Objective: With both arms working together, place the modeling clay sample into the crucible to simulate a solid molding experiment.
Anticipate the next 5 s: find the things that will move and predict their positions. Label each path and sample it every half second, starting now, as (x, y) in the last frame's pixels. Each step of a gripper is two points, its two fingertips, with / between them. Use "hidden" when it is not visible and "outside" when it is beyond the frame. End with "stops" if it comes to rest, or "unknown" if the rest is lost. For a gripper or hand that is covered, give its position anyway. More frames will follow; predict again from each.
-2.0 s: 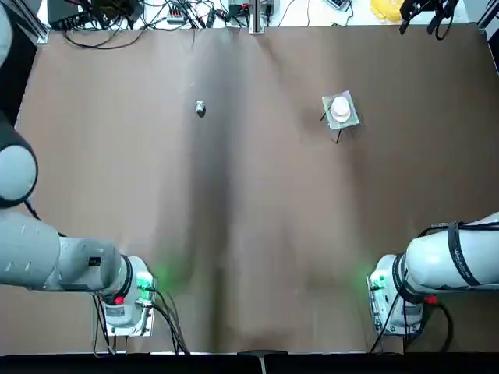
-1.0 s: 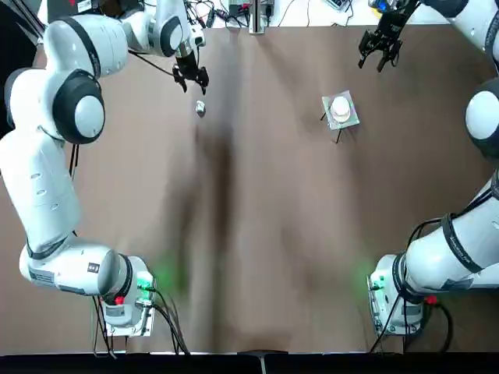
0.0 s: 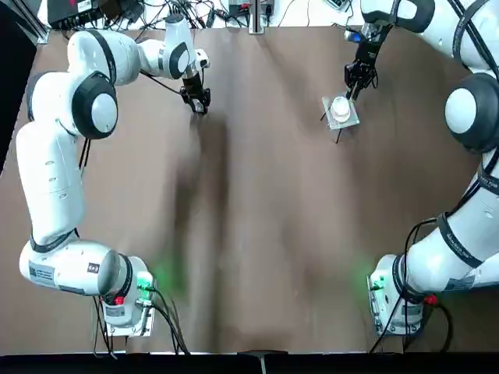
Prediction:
modeling clay sample: (200, 108) (211, 102) (221, 97) (232, 91) (250, 93) (263, 96) (273, 95) (279, 94) (283, 98) (287, 101) (289, 94)
white crucible: (340, 105) (340, 105) (340, 105) (340, 105) (339, 104) (331, 95) (314, 89) (299, 93) (292, 99) (288, 103) (291, 95)
left gripper: (196, 113)/(205, 112) (207, 107)/(215, 106) (219, 102)/(225, 101) (231, 97)/(236, 95) (250, 99)/(254, 97) (263, 102)/(268, 99) (273, 101)/(278, 98) (278, 101)/(283, 98) (282, 102)/(287, 99) (284, 103)/(291, 99) (275, 97)/(290, 88)
right gripper: (348, 98)/(355, 100) (347, 101)/(353, 102) (347, 103)/(351, 105) (346, 105)/(349, 107) (345, 104)/(348, 106) (337, 95)/(340, 97) (320, 91)/(323, 92) (305, 94)/(308, 96) (298, 100)/(301, 102) (294, 105)/(297, 106) (297, 96)/(300, 98)

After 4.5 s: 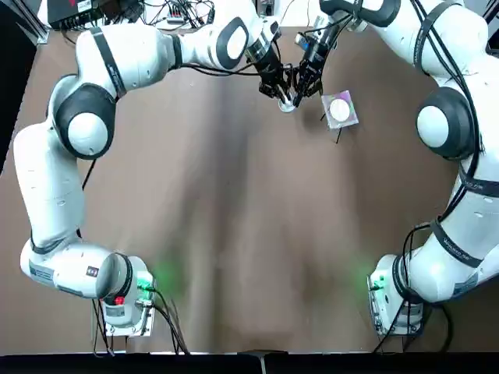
modeling clay sample: (287, 101) (289, 95) (294, 87) (319, 83) (335, 89) (341, 97) (343, 99) stops
white crucible: (288, 104) (290, 95) (295, 88) (320, 84) (335, 90) (341, 98) (343, 99) stops
left gripper: (285, 103)/(291, 100) (277, 98)/(292, 89) (249, 79)/(265, 68) (184, 51)/(206, 48) (127, 29)/(152, 29) (92, 22)/(121, 20) (84, 24)/(115, 23) (88, 26)/(118, 25) (92, 28)/(120, 27) (99, 32)/(128, 34) (104, 35)/(134, 42)
right gripper: (294, 105)/(297, 107) (297, 97)/(300, 98) (301, 90)/(304, 91) (326, 85)/(329, 87) (342, 91)/(345, 92) (347, 99)/(351, 100) (350, 100)/(353, 101) (348, 99)/(354, 101) (347, 99)/(354, 102) (347, 90)/(355, 94) (362, 62)/(372, 66)

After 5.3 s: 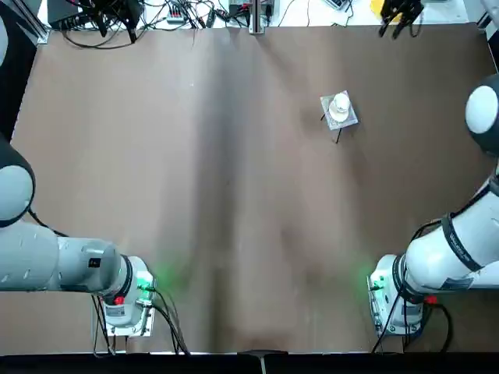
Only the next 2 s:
right gripper: (380, 37)/(394, 39) (393, 26)/(415, 26) (396, 29)/(423, 29) (401, 25)/(429, 25) (405, 22)/(434, 23)

